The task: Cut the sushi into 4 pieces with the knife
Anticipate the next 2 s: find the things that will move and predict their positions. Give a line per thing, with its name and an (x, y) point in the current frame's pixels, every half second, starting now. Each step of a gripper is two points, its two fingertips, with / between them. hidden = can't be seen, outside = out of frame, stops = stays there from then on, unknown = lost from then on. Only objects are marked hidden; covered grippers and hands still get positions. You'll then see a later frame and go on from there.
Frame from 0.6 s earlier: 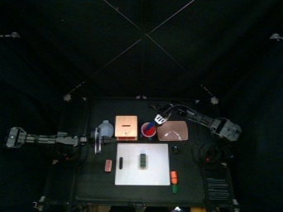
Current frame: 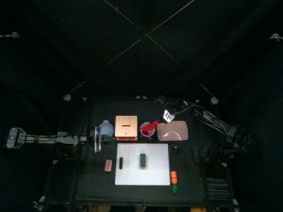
red plastic knife: (154, 124) (150, 132) (149, 139) (145, 142) (145, 143)
left gripper: (115, 138)/(115, 139) (115, 132)/(114, 139) (122, 134)/(122, 146) (132, 137)/(132, 148) (135, 138)/(135, 147)
right gripper: (157, 120)/(159, 122) (157, 131)/(157, 134) (156, 138)/(156, 140) (152, 141)/(152, 143) (152, 142)/(152, 144)

